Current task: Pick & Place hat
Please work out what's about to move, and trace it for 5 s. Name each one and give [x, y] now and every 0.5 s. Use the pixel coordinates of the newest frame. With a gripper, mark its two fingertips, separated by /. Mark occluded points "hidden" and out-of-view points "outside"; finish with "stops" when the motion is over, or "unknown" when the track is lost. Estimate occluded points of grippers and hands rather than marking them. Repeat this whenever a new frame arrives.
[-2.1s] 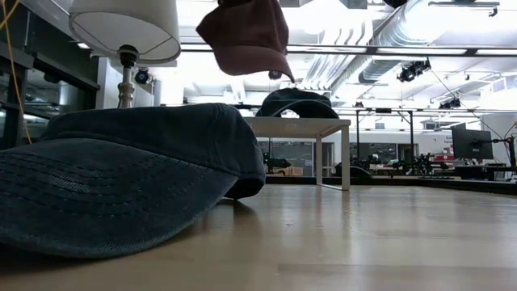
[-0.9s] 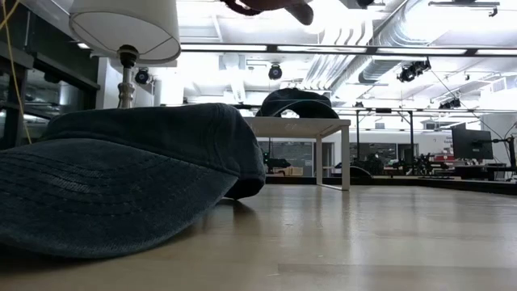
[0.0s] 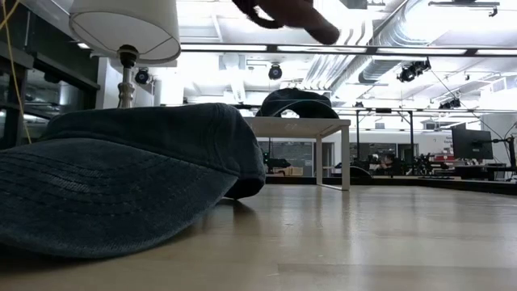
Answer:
maroon baseball cap: [281, 4] [257, 28] [240, 49] [233, 60] [230, 68] [227, 76] [228, 84] [230, 89] [232, 91] stops
robot's left gripper: outside outside [255, 16]/[255, 16] [245, 29]/[245, 29] [239, 39]/[239, 39] [238, 52]/[238, 52] [239, 57]/[239, 57] [239, 68]/[239, 68] [238, 67]/[238, 68] stops

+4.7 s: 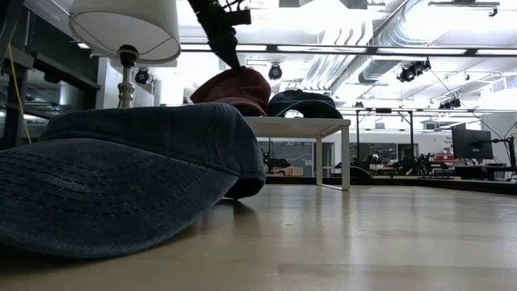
robot's left gripper: [236, 68]/[236, 70] [235, 68]/[235, 70] [233, 67]/[234, 72] [230, 61]/[233, 65] [227, 41]/[231, 40] [209, 37]/[212, 33] [177, 32]/[178, 28] [178, 25]/[180, 20] [171, 65]/[172, 55] [125, 95]/[136, 86] [119, 124]/[138, 116]

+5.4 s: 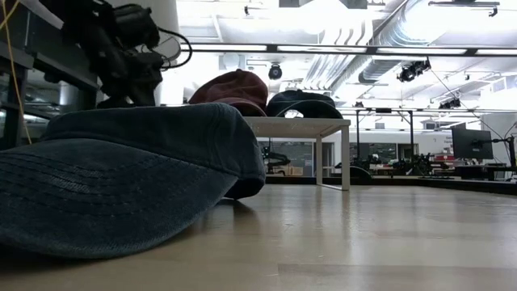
maroon baseball cap: hidden hidden hidden hidden hidden [133, 148] [133, 140] [125, 133] [122, 121] [120, 109] [121, 77]
robot's left gripper: [144, 131]/[155, 120] [147, 135]/[150, 121] [145, 139]/[147, 124] [144, 136]/[147, 120] [144, 130]/[145, 127] [147, 111]/[147, 107] [142, 89]/[143, 85] [132, 81]/[133, 77] [126, 62]/[126, 57] [118, 53]/[118, 48] [116, 12]/[115, 5]

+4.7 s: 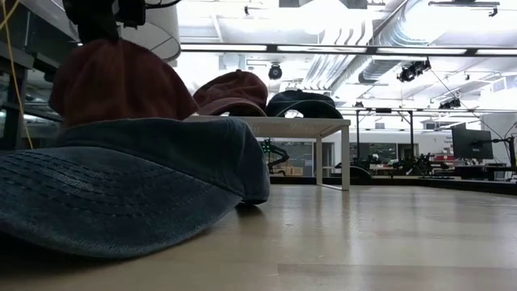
maroon baseball cap: [121, 107] [134, 57] [165, 35] [194, 33] [224, 30] [232, 26] [235, 24] [237, 24] [243, 23] [253, 12] [264, 2]
robot's left gripper: [114, 49]/[114, 43] outside outside outside outside outside outside outside outside outside outside

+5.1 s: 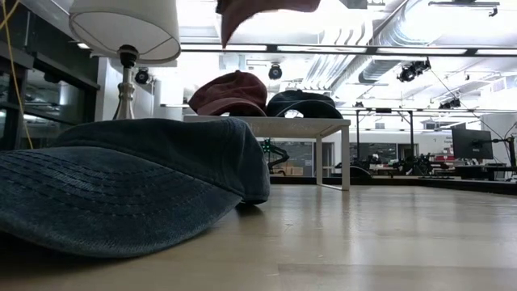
maroon baseball cap: [267, 0] [221, 0] hidden [250, 0] [247, 0] [243, 0] hidden hidden [239, 0] [260, 2] [242, 16]

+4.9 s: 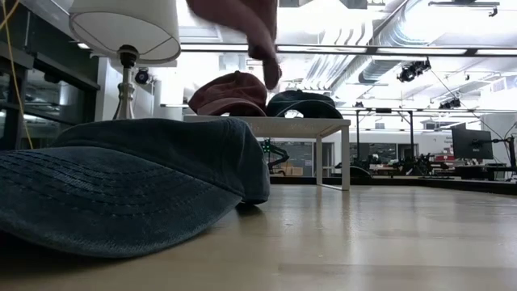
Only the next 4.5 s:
maroon baseball cap: [241, 12] [249, 34] [246, 37] [243, 40] [240, 41] [237, 32] [237, 32] [237, 29] [236, 27] [236, 25]

